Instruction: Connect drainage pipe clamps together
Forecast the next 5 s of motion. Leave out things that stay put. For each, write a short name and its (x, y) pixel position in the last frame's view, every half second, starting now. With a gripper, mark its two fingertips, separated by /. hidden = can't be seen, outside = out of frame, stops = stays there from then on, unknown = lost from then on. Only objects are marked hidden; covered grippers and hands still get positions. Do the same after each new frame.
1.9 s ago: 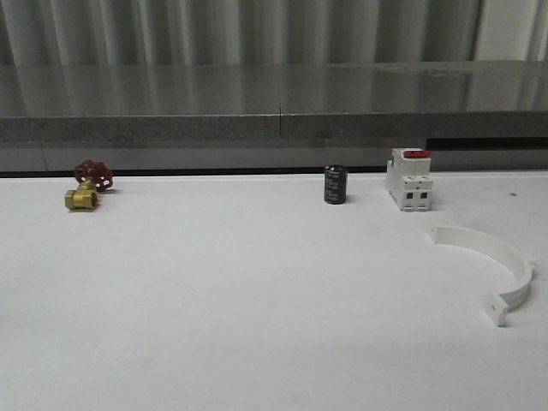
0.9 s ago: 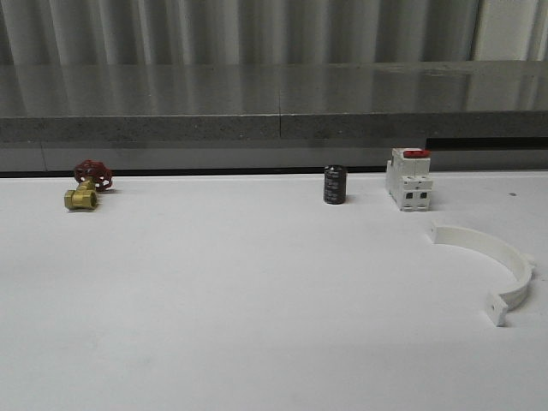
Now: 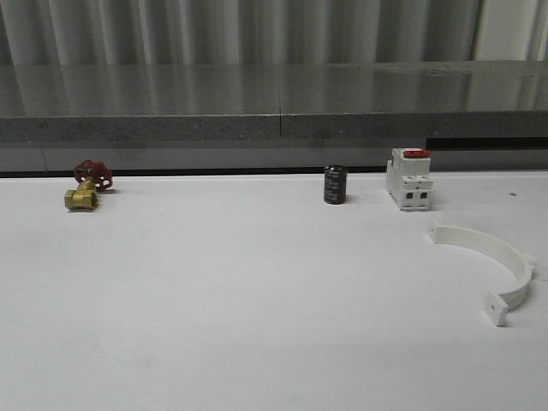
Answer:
white half-ring pipe clamp: hidden hidden hidden hidden hidden hidden hidden (62, 164) (151, 199) (213, 231) (212, 249)
robot's left gripper: outside outside outside outside outside outside outside outside (122, 203)/(138, 200) (183, 252)/(198, 249) (176, 256)/(191, 254)

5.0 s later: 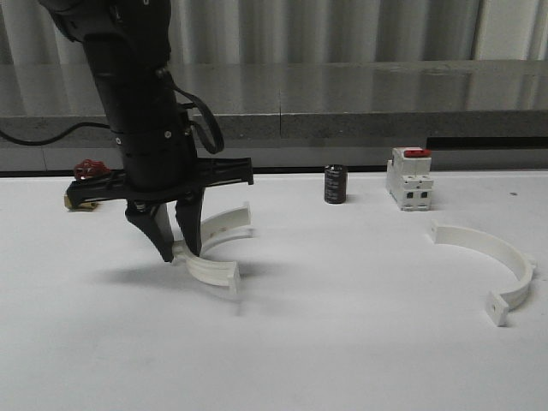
white half-ring pipe clamp: (212, 249) (210, 260) (209, 263) (209, 265) stops
robot's left gripper: (176, 256)/(191, 254) (170, 268)/(189, 267) (143, 262)/(202, 262) (124, 125)/(181, 126) outside outside outside outside stops

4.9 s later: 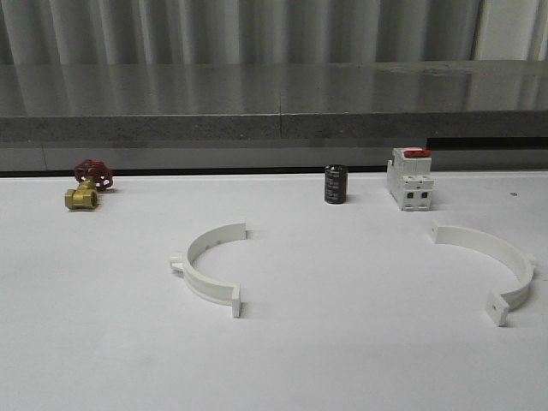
white half-ring pipe clamp: (488, 271) (488, 271) (488, 271) (488, 271) (488, 271) (486, 271) (481, 273) (440, 249) (359, 227) (312, 232) (298, 250)
robot's right gripper: outside (507, 202)/outside (483, 251)/outside (484, 254)/outside (484, 262)/outside (493, 266)/outside (511, 268)/(534, 270) (493, 255)/(516, 257) (360, 214)/(381, 217) (328, 233)/(348, 235) (320, 238)/(340, 240)

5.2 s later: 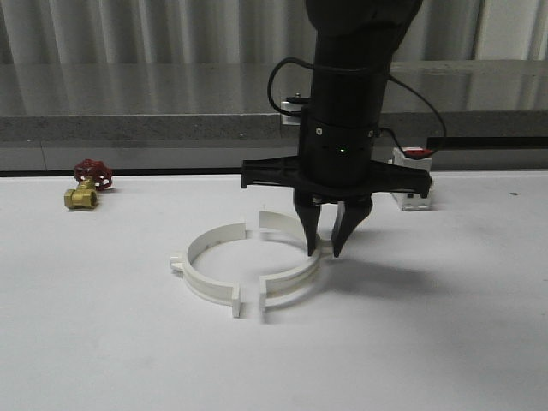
white half-ring pipe clamp: (295, 258) (286, 258) (284, 259) (281, 261) (277, 263) (274, 265) stops
robot's right gripper: (312, 250)/(332, 252) (303, 248)/(323, 250) (301, 250)/(321, 252) (299, 248)/(319, 251) (299, 260)/(318, 262) (293, 260)/(312, 263) (276, 265)/(320, 273) (271, 242)/(320, 250) (318, 138)/(367, 145) outside outside

